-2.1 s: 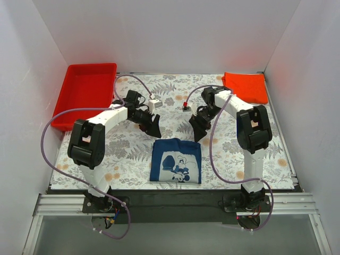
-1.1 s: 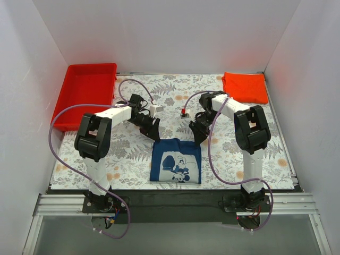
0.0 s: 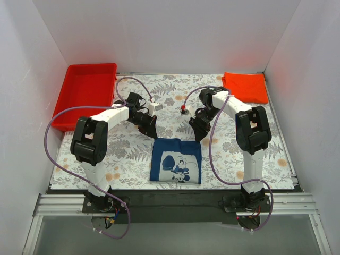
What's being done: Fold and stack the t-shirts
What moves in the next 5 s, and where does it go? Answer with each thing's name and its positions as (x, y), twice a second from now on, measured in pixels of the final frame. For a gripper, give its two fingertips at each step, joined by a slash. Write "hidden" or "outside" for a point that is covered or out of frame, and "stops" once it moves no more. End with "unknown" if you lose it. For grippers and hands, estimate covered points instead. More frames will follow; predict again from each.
blue cartoon-print t-shirt: (176, 161) (176, 161) (176, 157) (176, 147) (175, 141) stops
robot's left gripper: (157, 138)/(157, 138) (157, 138)/(157, 138) (152, 134)/(153, 134) (149, 131)/(150, 131) (145, 120)/(153, 123) (165, 141)/(172, 141) (165, 157)/(173, 150) (164, 148)/(170, 146) (164, 143)/(170, 136) (171, 127)/(181, 135) (191, 155)/(192, 162)
robot's right gripper: (196, 142)/(197, 140) (198, 142)/(198, 142) (202, 138)/(202, 138) (200, 129)/(200, 129) (198, 122)/(204, 115) (182, 135)/(187, 133) (183, 150)/(189, 155) (186, 133)/(191, 136) (181, 133)/(187, 136) (195, 111)/(207, 104) (212, 129)/(225, 129)

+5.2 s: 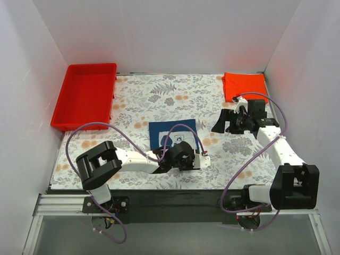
blue cartoon-print t-shirt: (174, 140) (174, 140) (174, 140) (174, 139) (174, 139) (174, 138) (188, 120) (210, 97) (223, 81) (227, 80) (232, 79)
robot's left gripper: (193, 157)/(193, 163) (197, 156)/(197, 160) (197, 153)/(198, 154) (199, 150)/(200, 151) (200, 147)/(200, 148) (197, 144)/(197, 145) (170, 124)/(179, 135) (162, 134)/(173, 146) stops
robot's right gripper: (212, 129)/(225, 130) (210, 132)/(221, 134) (205, 137)/(215, 142) (197, 140)/(205, 147) (193, 136)/(196, 139) (190, 133)/(190, 133) (201, 105)/(201, 105) (223, 80)/(223, 80) (231, 68)/(231, 68) (234, 64)/(234, 64) (236, 65)/(236, 65)

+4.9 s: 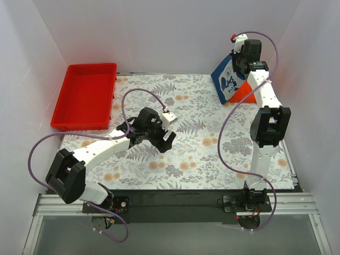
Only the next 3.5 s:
blue cartoon-print t-shirt: (231, 79) (234, 79) (239, 82) (242, 84) (244, 86) stops
robot's left gripper: (161, 136)/(172, 148) (161, 136)/(172, 148) (161, 137)/(171, 149) (161, 138)/(172, 149) (159, 134)/(171, 144) (140, 115)/(153, 118) (127, 123)/(141, 123) (121, 136)/(136, 137)
robot's right gripper: (235, 65)/(235, 65) (241, 64)/(241, 64) (250, 67)/(250, 67) (256, 70)/(256, 70) (259, 75)/(271, 71) (261, 58)/(281, 51) (232, 116)/(245, 112) (219, 143)/(232, 135)

